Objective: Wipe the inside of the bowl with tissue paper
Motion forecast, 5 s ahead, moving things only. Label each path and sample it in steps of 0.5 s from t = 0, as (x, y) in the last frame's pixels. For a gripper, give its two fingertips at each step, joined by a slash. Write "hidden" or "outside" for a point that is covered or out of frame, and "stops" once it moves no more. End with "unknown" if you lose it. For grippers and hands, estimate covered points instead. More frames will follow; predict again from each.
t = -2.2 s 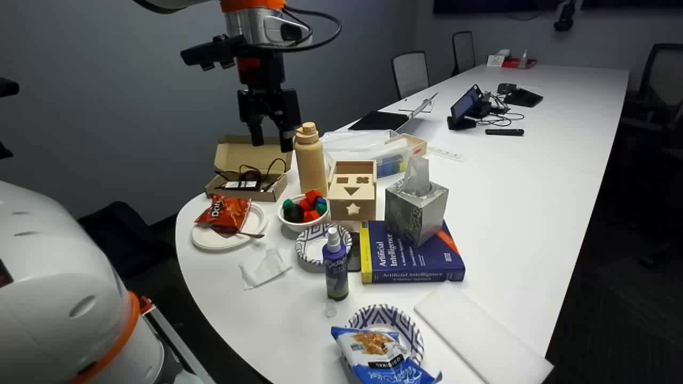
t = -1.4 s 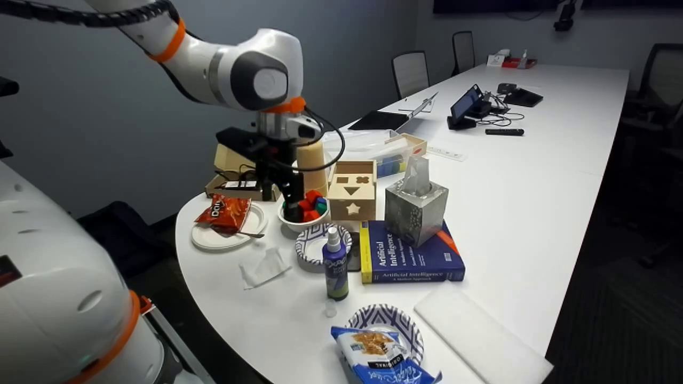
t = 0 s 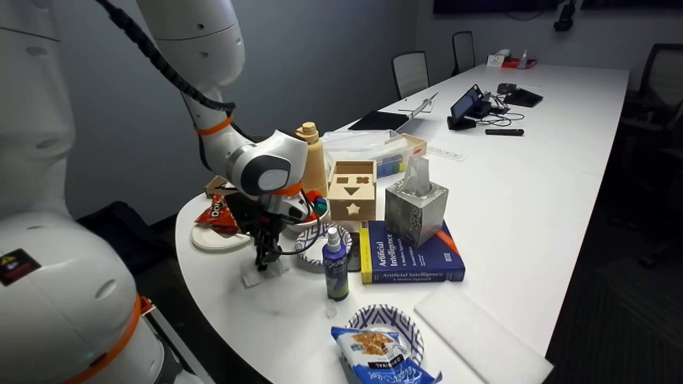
white tissue paper: (265, 268) (269, 258) (273, 248) (278, 239) (306, 238) (321, 242) (325, 242) (320, 247) stops
gripper: (262, 270)/(259, 265) (260, 266)/(260, 266) (261, 254)/(261, 253) (277, 239)/(276, 238) (304, 238)/(304, 237) (324, 242)/(324, 242) (331, 244)/(331, 244) (319, 244)/(319, 243) (319, 256)/(319, 255) (323, 252)/(323, 252) (317, 250)/(316, 249)

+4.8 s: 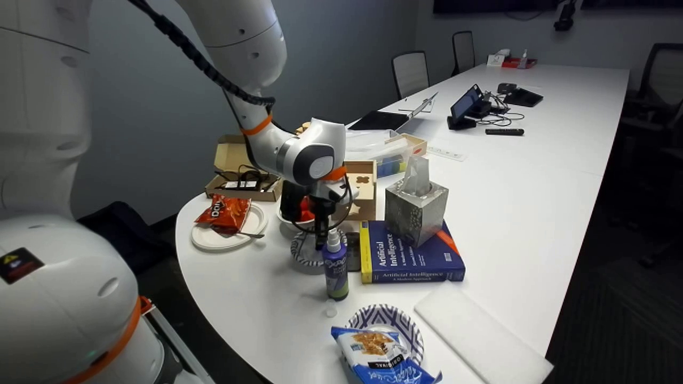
blue patterned paper bowl: (318, 249) (313, 257) (316, 255) (315, 252) (313, 250) (312, 251) (312, 252) (311, 253) (309, 254) stops
gripper: (319, 249)/(319, 248) (314, 254)/(314, 254) (317, 256)/(317, 256) (318, 248)/(317, 247) (309, 243)/(309, 243) (305, 253)/(305, 252) (313, 253)/(313, 252) (317, 246)/(317, 246) (310, 242)/(309, 242) (301, 252)/(301, 252) (310, 256)/(311, 256)

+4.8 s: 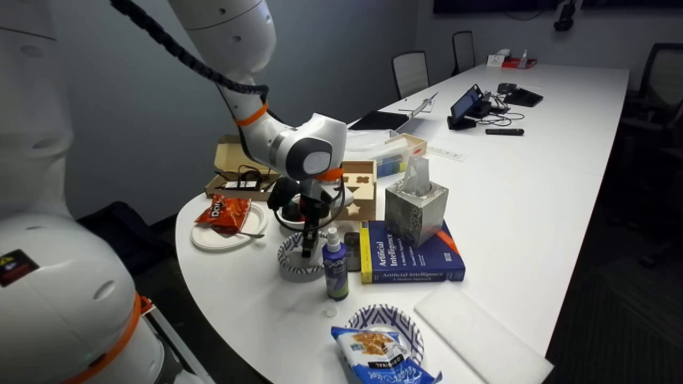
white tissue paper: (306, 255) (311, 255) (308, 254) (304, 253) (302, 253) (307, 251) (302, 247) (297, 250) (298, 252) (275, 250) (256, 254)
gripper: (306, 256)/(306, 256) (314, 254)/(314, 253) (313, 246)/(313, 246) (303, 246)/(303, 245) (301, 254)/(301, 254) (310, 251)/(310, 250) (302, 241)/(302, 241) (296, 252)/(296, 252) (299, 250)/(299, 249) (278, 234)/(278, 234) (253, 256)/(254, 255)

